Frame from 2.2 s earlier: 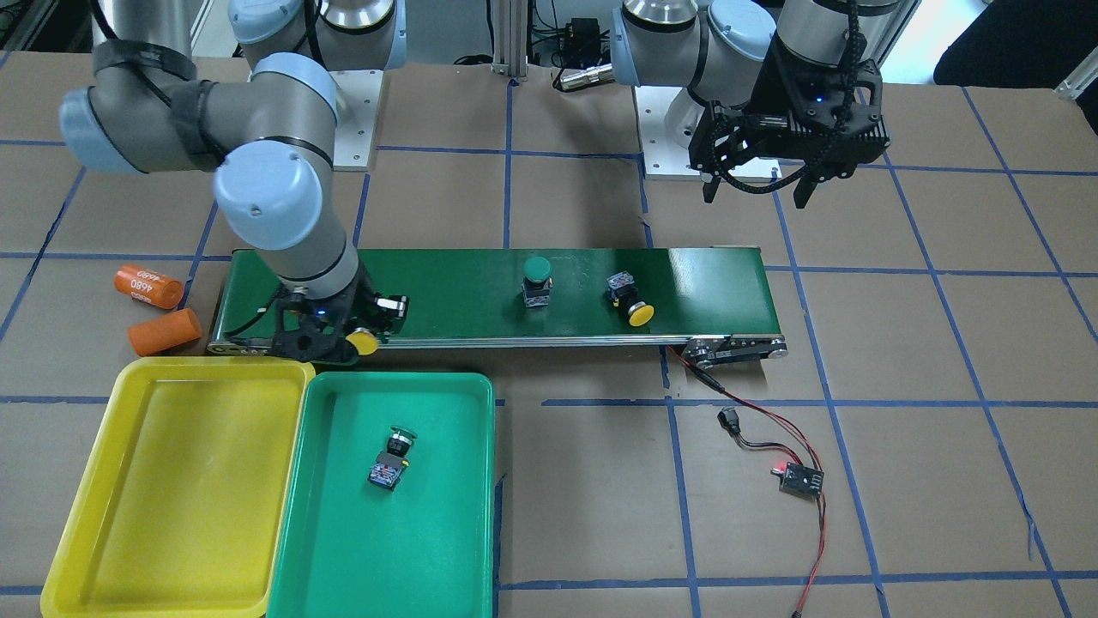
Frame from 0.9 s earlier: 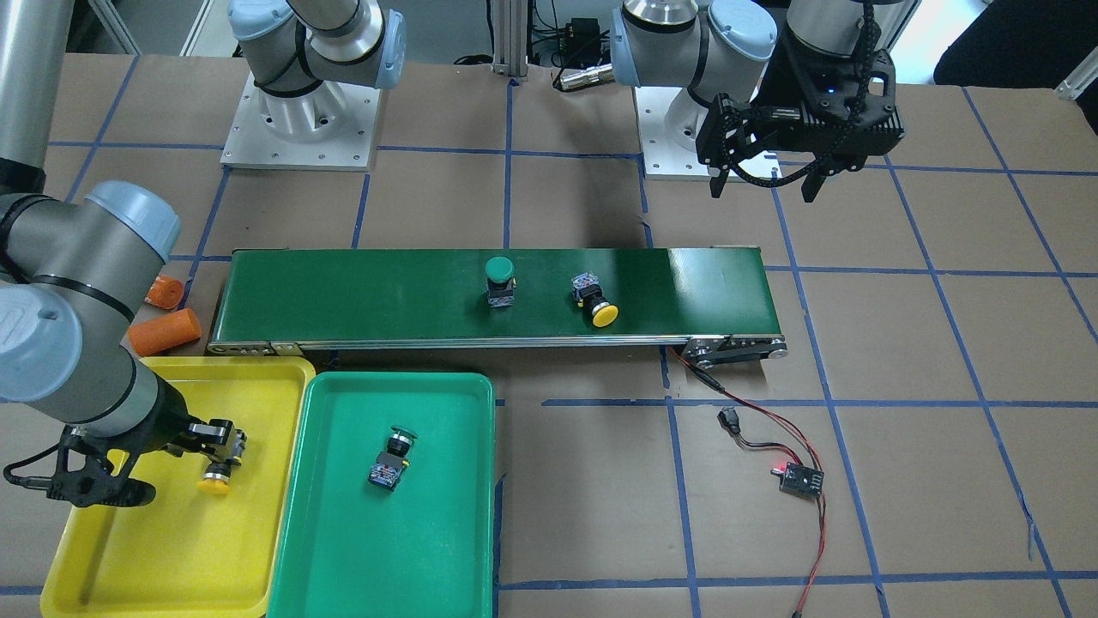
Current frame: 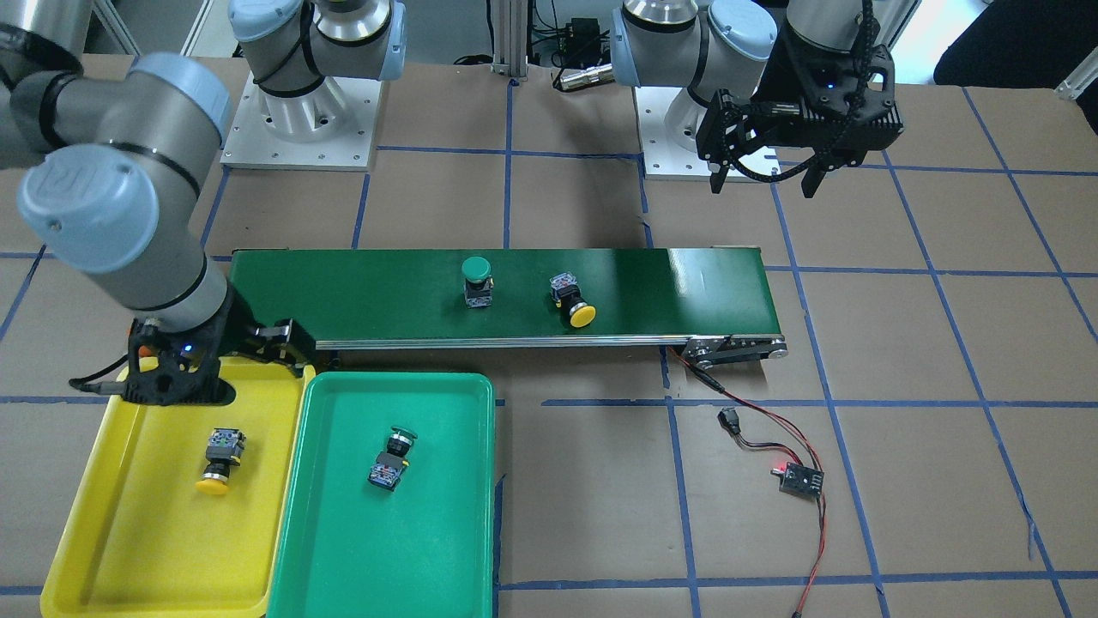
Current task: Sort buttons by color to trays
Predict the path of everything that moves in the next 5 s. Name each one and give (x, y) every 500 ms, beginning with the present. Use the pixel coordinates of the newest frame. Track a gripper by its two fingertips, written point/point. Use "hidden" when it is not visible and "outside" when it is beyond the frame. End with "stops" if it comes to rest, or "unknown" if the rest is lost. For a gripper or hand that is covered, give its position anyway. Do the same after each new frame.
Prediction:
green push button: (477, 282) (464, 282) (451, 282) (438, 282) (426, 283) (404, 327) (383, 372) (363, 417) (358, 454) (347, 445) (346, 436)
yellow push button: (571, 300) (559, 300) (547, 300) (534, 300) (520, 300) (507, 300) (494, 300) (481, 300) (467, 300) (454, 300) (440, 301)
robot's right gripper: (296, 373)/(219, 372) (375, 287)/(305, 290) (434, 269)/(366, 270) (449, 278)/(385, 277) (445, 278)/(392, 277) (428, 280)/(404, 279) (402, 312)/(376, 310) (376, 411)/(348, 408) (370, 452)/(343, 447) (359, 459)/(320, 450) (371, 451)/(303, 436)

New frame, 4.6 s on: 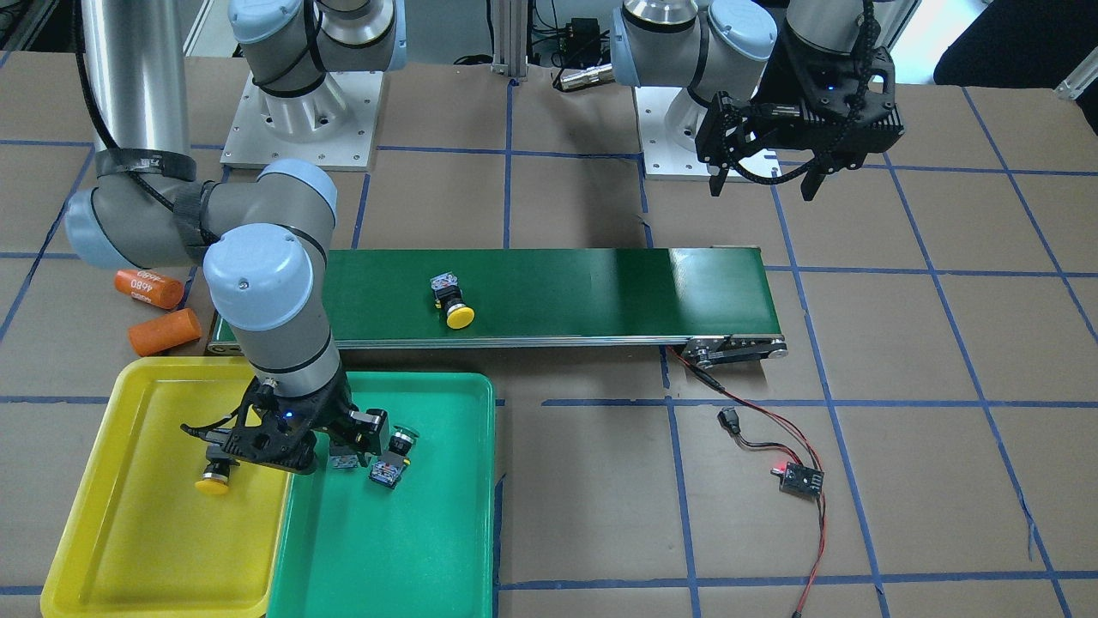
green push button: (345, 443) (346, 434) (347, 425) stops
yellow push button: (451, 300) (437, 301) (424, 302) (410, 302) (397, 302) (388, 303) (380, 303) (366, 309) (307, 360) (248, 412) (201, 455)
robot's right gripper: (362, 458)/(313, 447) (370, 449)/(303, 434) (366, 372)/(295, 357) (377, 294)/(308, 285) (396, 280)/(333, 279) (404, 281)/(342, 282) (405, 282)/(345, 284) (382, 288)/(355, 288) (350, 303)/(319, 303) (263, 377)/(228, 374) (227, 437)/(196, 432)

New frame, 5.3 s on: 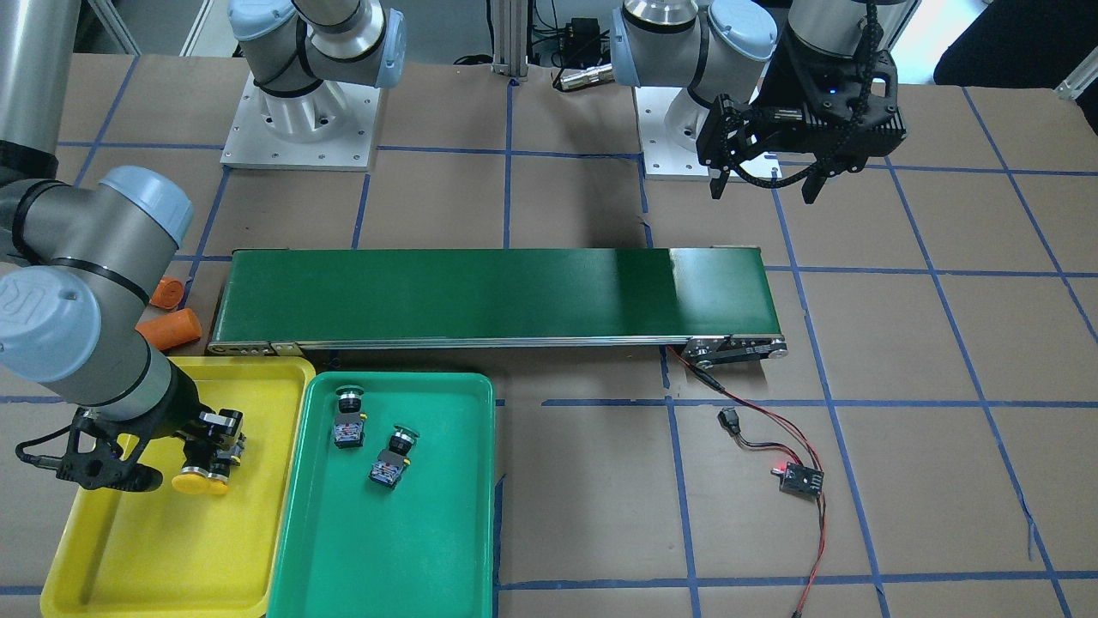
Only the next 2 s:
yellow push button: (220, 460) (257, 468) stops
robot's right gripper: (229, 443)/(190, 436) (243, 446)/(174, 434) (243, 392)/(168, 380) (290, 230)/(206, 223) (293, 144)/(209, 136)

